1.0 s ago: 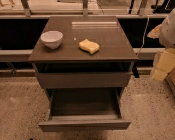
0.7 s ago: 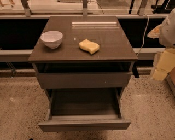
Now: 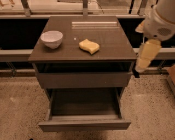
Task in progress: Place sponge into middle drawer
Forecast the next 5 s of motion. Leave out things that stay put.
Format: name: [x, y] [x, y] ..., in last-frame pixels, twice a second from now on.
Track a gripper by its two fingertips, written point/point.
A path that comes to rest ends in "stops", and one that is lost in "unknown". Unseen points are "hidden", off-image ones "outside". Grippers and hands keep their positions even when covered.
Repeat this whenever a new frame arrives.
yellow sponge: [89, 46] [89, 46] [89, 46] [89, 46] [89, 46] [89, 46] [88, 46] [90, 45] [99, 39] [106, 50] [108, 63]
robot gripper: [139, 71]/[136, 30] [119, 57]/[123, 25] [103, 53]/[116, 27] [96, 53]/[109, 30] [88, 53]/[103, 33] [88, 53]/[100, 37] [89, 52]/[95, 43] [93, 50]/[96, 41] [102, 45]/[105, 34] [111, 57]/[112, 44] [114, 69]/[113, 57]

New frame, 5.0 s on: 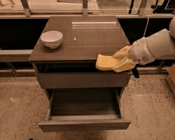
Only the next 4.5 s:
yellow sponge: [108, 63] [101, 77] [95, 96] [94, 97] [94, 101] [93, 106] [92, 108] [93, 106] stops
robot gripper: [114, 69]/[113, 57] [106, 83]/[105, 70] [100, 102]/[98, 90] [99, 103]/[97, 91] [98, 106]/[97, 95] [97, 110]/[96, 100] [96, 113]/[95, 103] [96, 111]/[95, 102] [95, 111]/[95, 101] [96, 115]/[95, 98]

